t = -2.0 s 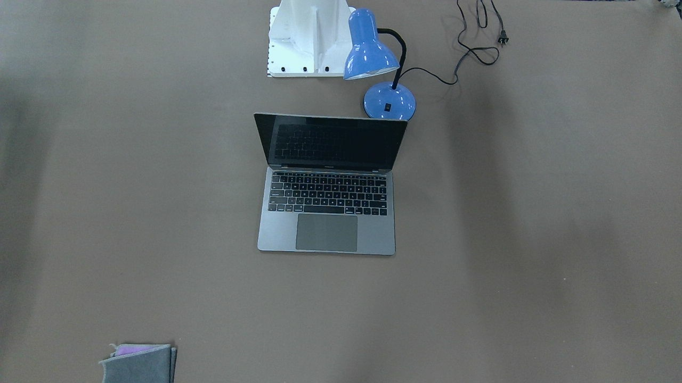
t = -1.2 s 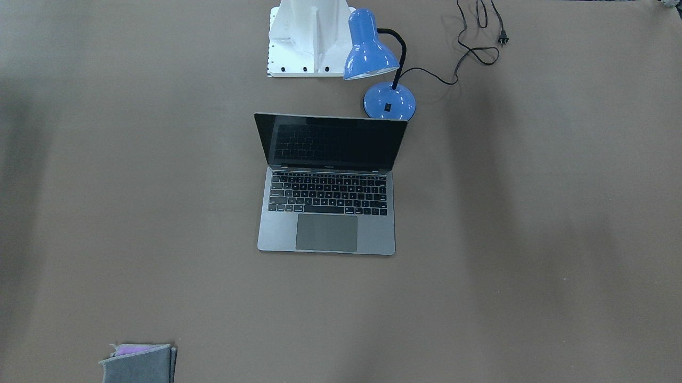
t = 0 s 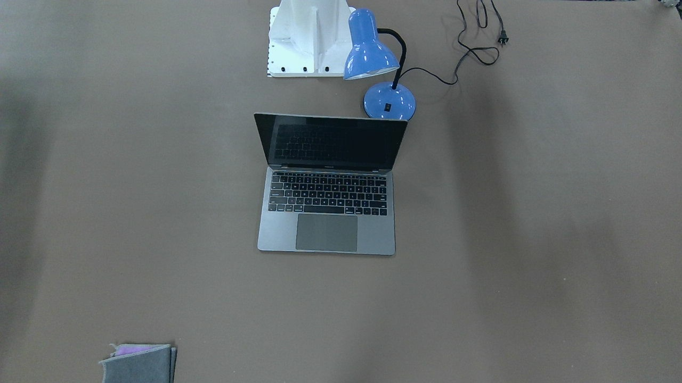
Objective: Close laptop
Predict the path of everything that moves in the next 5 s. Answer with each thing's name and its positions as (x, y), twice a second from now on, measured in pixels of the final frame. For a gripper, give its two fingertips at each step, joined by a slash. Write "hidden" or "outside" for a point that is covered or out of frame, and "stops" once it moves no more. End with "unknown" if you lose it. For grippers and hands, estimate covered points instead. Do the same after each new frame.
robot's left gripper: outside outside outside outside (665, 188)/(625, 183) (528, 183)/(501, 180) (486, 164)/(486, 164) (456, 143)/(456, 143) (416, 121)/(416, 121) (398, 112)/(398, 112) (387, 110)/(387, 110)
robot's right gripper: outside outside outside outside outside (91, 173)/(59, 178) (156, 99)/(156, 99) (204, 76)/(204, 76) (248, 71)/(248, 71) (273, 74)/(273, 74) (280, 95)/(280, 95)

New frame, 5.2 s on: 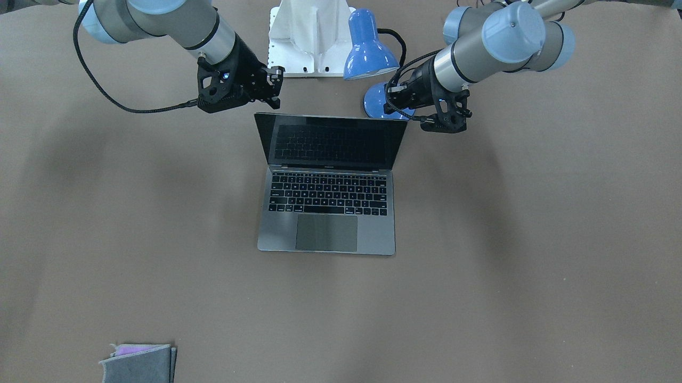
silver laptop: (329, 183) (329, 193) (328, 203) (328, 210) stops
robot's left gripper: (384, 112)/(384, 112) (376, 122)/(376, 122) (371, 152)/(371, 152) (375, 186)/(375, 186) (378, 216)/(378, 216) (374, 226)/(374, 226) (366, 229)/(366, 229) (406, 241)/(402, 241) (562, 225)/(528, 225) outside/(647, 171) outside/(679, 153)
robot's right gripper: (278, 106)/(278, 106) (281, 131)/(281, 131) (279, 150)/(279, 150) (284, 185)/(284, 185) (285, 220)/(285, 220) (283, 229)/(283, 229) (285, 231)/(285, 231) (251, 245)/(240, 246) (110, 258)/(63, 266) outside outside

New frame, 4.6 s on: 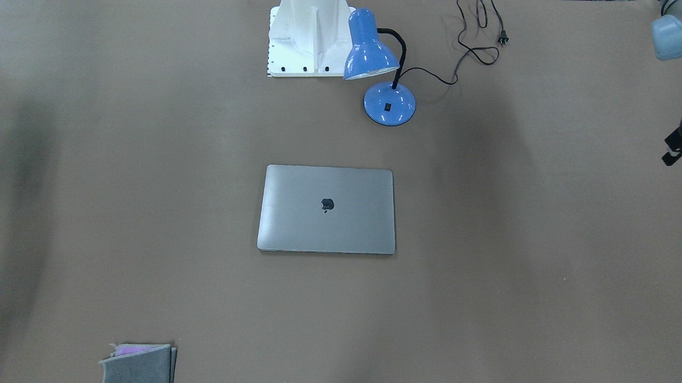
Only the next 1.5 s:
robot's left gripper: outside/(665, 164) outside/(680, 154) outside outside

